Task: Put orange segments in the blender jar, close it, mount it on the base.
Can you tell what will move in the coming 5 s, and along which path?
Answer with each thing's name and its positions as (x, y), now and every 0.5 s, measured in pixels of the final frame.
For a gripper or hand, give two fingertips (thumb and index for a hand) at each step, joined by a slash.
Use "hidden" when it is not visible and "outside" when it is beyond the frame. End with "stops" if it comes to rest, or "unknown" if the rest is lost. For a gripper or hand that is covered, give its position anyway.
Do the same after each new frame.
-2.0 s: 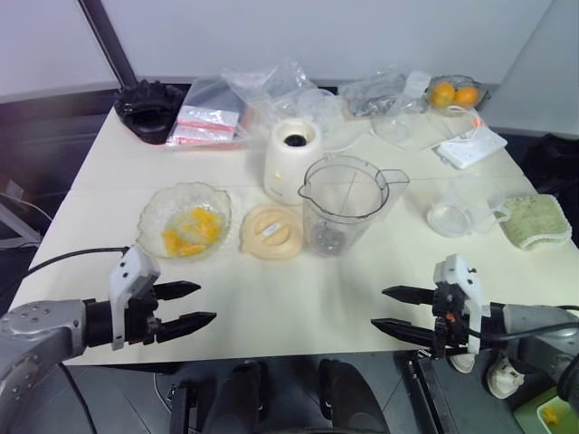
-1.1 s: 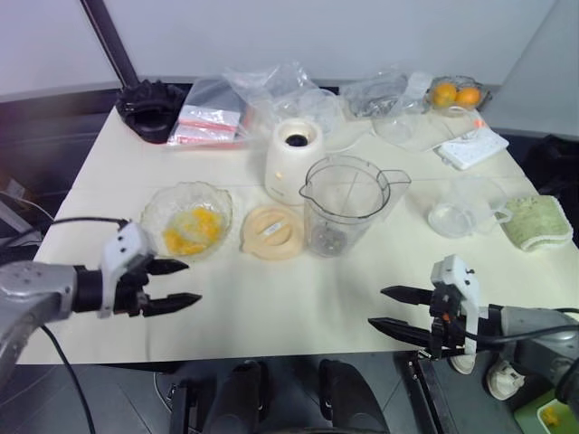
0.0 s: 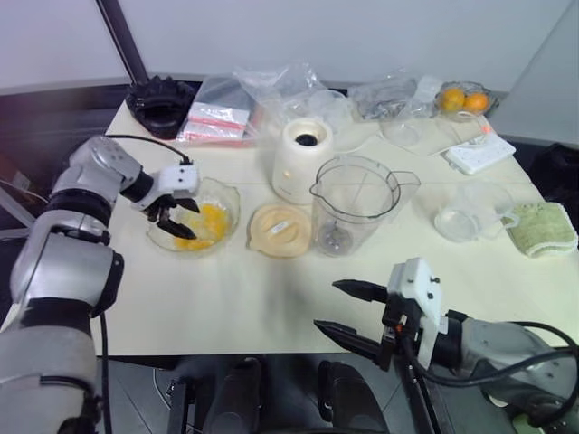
orange segment: (198, 241) (196, 241) (198, 241) (196, 238) (199, 220) (200, 188) (190, 163) (256, 139) (349, 128) (357, 207) (338, 240)
left gripper: (200, 212)/(196, 238) (210, 223)/(204, 246) (209, 229)/(204, 246) (208, 234)/(207, 237) (204, 210)/(203, 213) (204, 180)/(203, 183) (191, 154)/(190, 157) (258, 128)/(257, 132) (355, 109)/(355, 118) (371, 151)/(374, 184) (354, 100)/(360, 135)
right gripper: (331, 284)/(313, 321) (328, 271)/(308, 307) (335, 272)/(314, 304) (338, 268)/(318, 300) (339, 262)/(320, 293) (354, 250)/(334, 279) (367, 237)/(345, 266) (388, 232)/(363, 258) (412, 230)/(383, 250) (415, 231)/(385, 250) (464, 234)/(427, 243)

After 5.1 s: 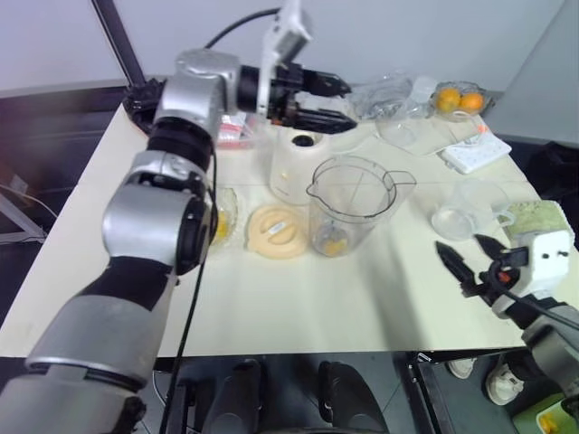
clear plastic measuring cup: (471, 210) (471, 211) (465, 208) (461, 204) (457, 201) (457, 201) (456, 200) (458, 196) (459, 186) (458, 166) (451, 122)
clear blender jar: (350, 205) (349, 206) (345, 206) (341, 206) stops
whole orange: (471, 102) (471, 104) (464, 102) (458, 101) (453, 99) stops
left gripper: (351, 89)/(357, 125) (289, 172)/(296, 209) (268, 188)/(278, 225) (261, 194)/(272, 230) (259, 197)/(270, 234) (258, 195)/(270, 232) (257, 197)/(270, 234) (257, 199)/(269, 235) (261, 199)/(273, 234) (265, 199)/(277, 234) (263, 196)/(276, 230)
right gripper: (474, 234)/(435, 241) (525, 253)/(502, 247) (516, 225)/(495, 223) (507, 212)/(486, 213) (502, 205)/(481, 208) (497, 203)/(480, 207) (489, 201)/(483, 203) (490, 191)/(487, 192) (499, 167)/(495, 168) (503, 148)/(500, 149) (498, 103)/(493, 105)

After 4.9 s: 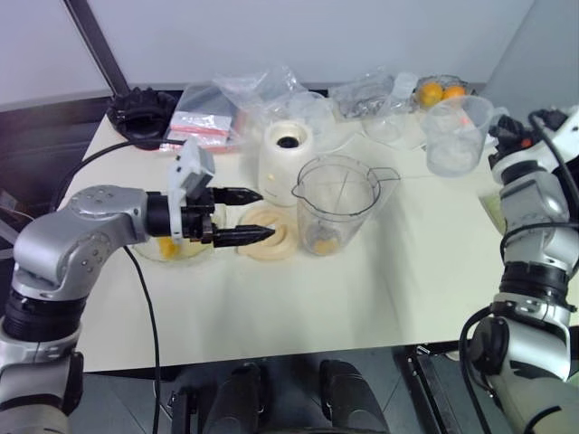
clear plastic measuring cup: (458, 135) (435, 104) (413, 81) (379, 117) (372, 128) (370, 131) (371, 130) (376, 133) (377, 134) (417, 97) (451, 100)
peeled orange pieces: hidden hidden hidden (508, 42) (491, 45) (457, 89) (458, 92) stops
left gripper: (263, 197)/(276, 231) (257, 191)/(270, 224) (250, 184)/(262, 216) (250, 182)/(263, 212) (252, 178)/(264, 210) (253, 179)/(266, 210) (253, 178)/(266, 210) (254, 177)/(267, 209) (254, 177)/(267, 209) (261, 174)/(273, 205) (265, 175)/(277, 206)
right gripper: (505, 117)/(500, 118) (482, 75)/(477, 78) (461, 41)/(457, 43) (420, 68)/(414, 73) (404, 78)/(398, 85) (401, 80)/(395, 87) (404, 79)/(398, 87) (404, 84)/(398, 92) (404, 85)/(398, 93) (469, 53)/(463, 56) (508, 71)/(503, 74)
hand on the left: outside outside outside (507, 34)/(493, 45) (489, 35)/(474, 47) (472, 66)/(456, 66) outside outside outside outside outside
hand on the right: outside outside outside (468, 82)/(466, 96) (471, 76)/(467, 90) outside outside (499, 115)/(498, 127) (516, 116)/(523, 126) outside outside

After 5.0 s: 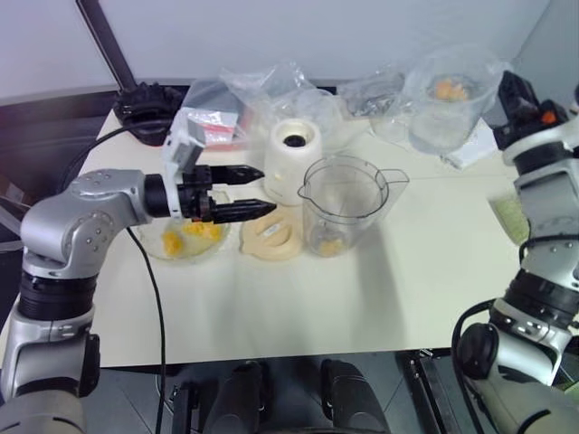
orange segment: (330, 247) (328, 246) (328, 246) (328, 246) (328, 246) (328, 246) (328, 246) (333, 247) (342, 252) (341, 248) (343, 248)
clear plastic measuring cup: (451, 100) (460, 171) (457, 219) (462, 234) (480, 238) (485, 239) (484, 240) (491, 246) (508, 259) (503, 253) (502, 254)
peach blender lid: (272, 234) (271, 234) (271, 234) (271, 234) (271, 234) (271, 234) (271, 234) (276, 234) (284, 236) stops
clear blender jar: (344, 205) (342, 205) (341, 205) (341, 205) (340, 205) (340, 205) (340, 205) (347, 206) (359, 211) stops
peeled orange pieces: (459, 93) (458, 93) (457, 93) (457, 93) (456, 94) (456, 94) (455, 94) (465, 97) (488, 100) (481, 103) (481, 105)
left gripper: (265, 175)/(277, 206) (271, 177)/(281, 209) (275, 182)/(285, 215) (274, 194)/(284, 226) (271, 200)/(280, 233) (271, 204)/(280, 239) (269, 204)/(278, 237) (259, 192)/(267, 223) (271, 196)/(276, 223) (280, 216)/(284, 242) (286, 221)/(291, 243)
right gripper: (508, 71)/(503, 74) (508, 158)/(503, 160) (502, 212)/(496, 215) (507, 233)/(501, 235) (526, 242)/(520, 244) (530, 246)/(520, 250) (533, 271)/(513, 256) (537, 288)/(515, 269) (505, 307)/(478, 299) (450, 254)/(423, 261) (434, 229)/(405, 241)

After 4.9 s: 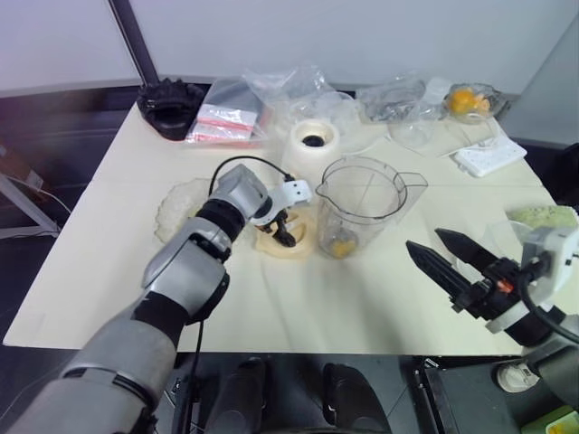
clear plastic measuring cup: (502, 254) (500, 253) (498, 251) (496, 249) (496, 248) stops
peach blender lid: (285, 232) (283, 232) (275, 224) (261, 198) (305, 105) (356, 128) (374, 165) (358, 184) (352, 189) (354, 191) (356, 193)
peeled orange pieces: (481, 105) (478, 107) (475, 104) (472, 101) (471, 100) (471, 99) (470, 99) (470, 101) (468, 102) stops
left gripper: (288, 219)/(294, 245) (280, 229)/(281, 234) (273, 222)/(274, 228) (256, 198)/(257, 203) (299, 108)/(299, 113) (349, 129)/(350, 134) (366, 165)/(366, 170) (350, 180)/(349, 186) (346, 186)/(344, 192) (349, 187)/(347, 193) (350, 188)/(348, 195)
right gripper: (435, 229)/(406, 241) (430, 229)/(400, 241) (422, 226)/(395, 237) (422, 225)/(395, 235) (431, 212)/(401, 221) (438, 204)/(406, 211) (443, 206)/(409, 209) (444, 208)/(410, 211) (436, 209)/(404, 211) (417, 204)/(394, 209) (401, 203)/(390, 208)

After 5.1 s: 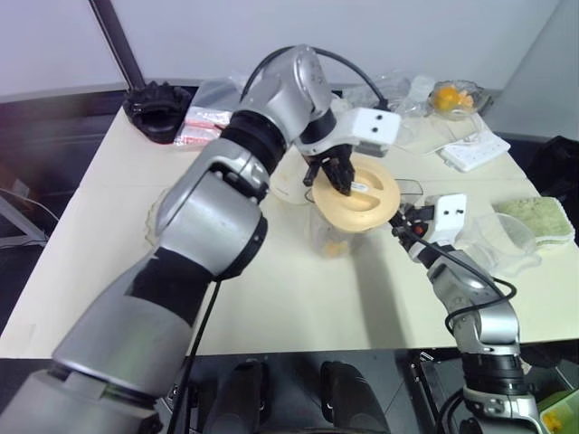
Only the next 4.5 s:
orange segment: (335, 248) (339, 248) (342, 249) (344, 251) (345, 253) (340, 253) (337, 250) (336, 215) (335, 159) (327, 113)
clear plastic measuring cup: (492, 246) (496, 249) (499, 252) (501, 254) (502, 257) (497, 254) (494, 246) (489, 242) (484, 241) (478, 240)
peach blender lid: (356, 193) (361, 191) (366, 190) (369, 191) (369, 193) (363, 194) (360, 190) (358, 143) (356, 65) (341, 4)
clear blender jar: (351, 208) (356, 208) (360, 208) (363, 210) (364, 211) (358, 212) (354, 209) (352, 172) (348, 113) (336, 65)
peeled orange pieces: (464, 99) (469, 102) (472, 106) (474, 110) (476, 112) (469, 108) (465, 95) hidden hidden hidden
left gripper: (350, 189)/(348, 195) (356, 187)/(354, 193) (362, 185)/(361, 191) (366, 186)/(365, 192) (366, 188)/(366, 195) (368, 174)/(372, 203) (381, 112)/(395, 150) (342, 96)/(362, 133) (285, 135)/(305, 169) (235, 165)/(257, 196)
right gripper: (398, 204)/(391, 209) (400, 205)/(394, 209) (401, 206)/(396, 210) (403, 208)/(398, 211) (404, 209)/(398, 213) (400, 208)/(394, 212) (399, 204)/(394, 208) (398, 162)/(393, 166) (397, 94)/(392, 97) (385, 39)/(380, 42)

